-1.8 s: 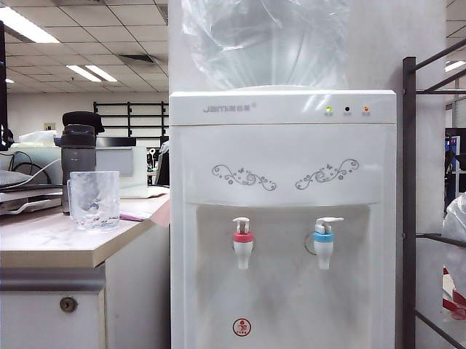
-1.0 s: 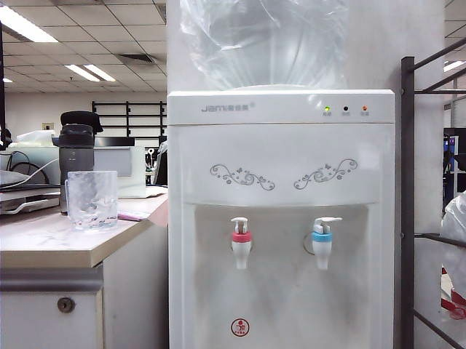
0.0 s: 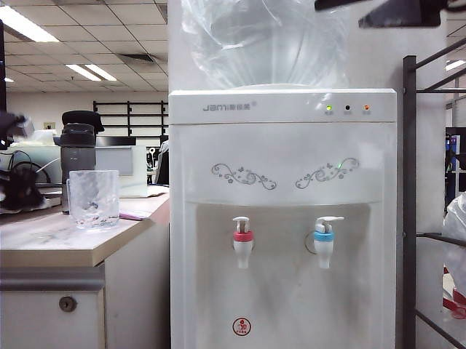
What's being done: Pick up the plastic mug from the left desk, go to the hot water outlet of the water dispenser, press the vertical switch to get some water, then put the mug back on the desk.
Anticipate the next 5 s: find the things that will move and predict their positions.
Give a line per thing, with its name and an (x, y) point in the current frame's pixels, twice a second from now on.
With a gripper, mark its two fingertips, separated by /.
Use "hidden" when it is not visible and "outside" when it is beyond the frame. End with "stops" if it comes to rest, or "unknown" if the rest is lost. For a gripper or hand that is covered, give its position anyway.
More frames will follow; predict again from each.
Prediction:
clear plastic mug: (94, 200) (94, 200) (96, 200) (100, 180) (100, 112) (100, 67) (149, 64) (204, 105) (213, 196) (221, 287) (230, 299)
robot's left gripper: (8, 187)/(46, 201) (33, 181)/(68, 190) (56, 188)/(87, 196) (78, 188)/(81, 188) (77, 142)/(79, 140) (68, 79)/(71, 77) (118, 53)/(122, 51) (153, 128)/(158, 126) (157, 224)/(162, 223) (174, 283)/(179, 283) (194, 296)/(199, 296)
robot's right gripper: (318, 8)/(361, 27) (314, 26)/(357, 43) (314, 28)/(357, 44) (314, 29)/(357, 45) (316, 38)/(358, 55) outside/(378, 4) outside outside (338, 15)/(381, 37) (336, 22)/(378, 41) (336, 22)/(378, 41)

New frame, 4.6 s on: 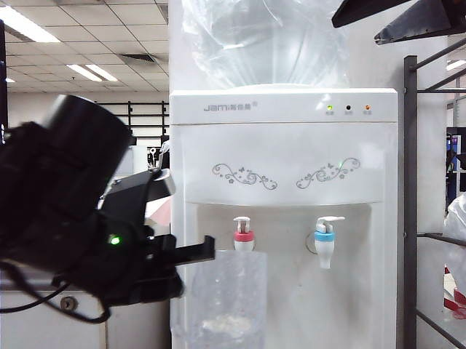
clear plastic mug: (225, 305) (232, 296) (239, 287) (242, 283) (241, 283) (241, 283) (239, 285) (236, 283) stops
robot's left gripper: (177, 288)/(182, 287) (198, 299)/(203, 299) (195, 277)/(200, 276) (198, 271)/(203, 270) (198, 271)/(203, 270) (198, 271)/(203, 270) (196, 275)/(201, 275) (193, 269)/(198, 269) stops
robot's right gripper: (336, 22)/(378, 41) (336, 22)/(378, 41) (333, 22)/(374, 43) (303, 86)/(305, 86) (272, 173)/(274, 174) (241, 179)/(243, 179) (247, 210)/(249, 210) (244, 223)/(245, 222) (197, 198)/(199, 198) (235, 215)/(236, 214) (245, 212)/(246, 210)

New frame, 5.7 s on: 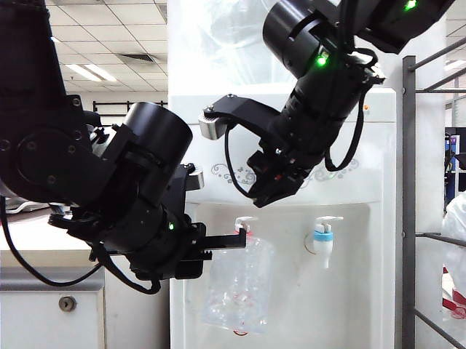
robot's right gripper: (258, 202)/(259, 200) (255, 216)/(257, 214) (256, 221)/(257, 220) (252, 213)/(253, 211) (247, 213)/(249, 212) (242, 222)/(243, 221) (244, 225)/(245, 224) (245, 228)/(246, 226) stops

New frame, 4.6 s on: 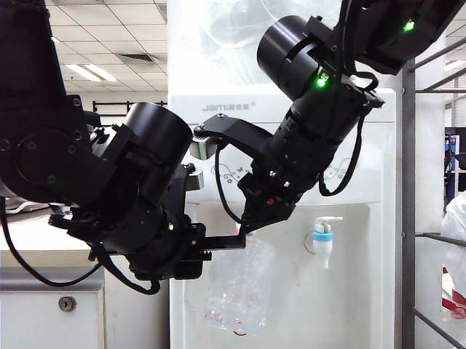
clear plastic mug: (235, 284) (235, 285) (235, 286) (234, 286) (234, 286) (234, 286) (240, 307) (259, 283) (264, 185) (210, 56) (104, 55)
robot's left gripper: (190, 268)/(195, 267) (190, 268)/(195, 267) (190, 267)/(195, 267) (190, 267)/(195, 267) (190, 267)/(195, 267) (190, 267)/(195, 267) (194, 281)/(200, 281) (219, 292)/(224, 292) (227, 178)/(232, 176) (177, 40)/(182, 38) (16, 41)/(21, 40)
robot's right gripper: (245, 229)/(247, 228) (246, 230)/(247, 229) (246, 230)/(247, 229) (246, 231)/(247, 229) (246, 231)/(247, 229) (255, 171)/(257, 170) (277, 133)/(279, 132) (297, 109)/(298, 108) (352, 7)/(353, 6) outside outside

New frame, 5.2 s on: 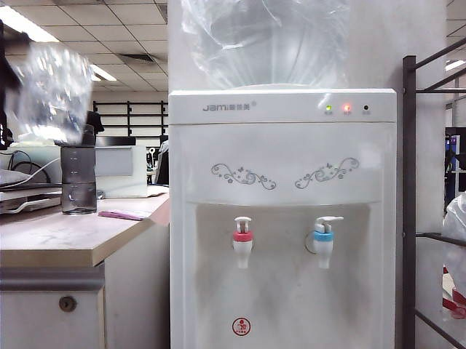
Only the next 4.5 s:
clear plastic mug: (52, 93) (60, 159) (63, 201) stops
robot's left gripper: (17, 81)/(21, 80) (29, 155)/(34, 155) (29, 196)/(33, 195) (4, 189)/(39, 186) (18, 170)/(19, 169) outside outside outside outside outside
robot's right gripper: outside outside outside outside outside outside (370, 48)/(372, 50) (416, 173)/(418, 174) outside (459, 128)/(462, 128)

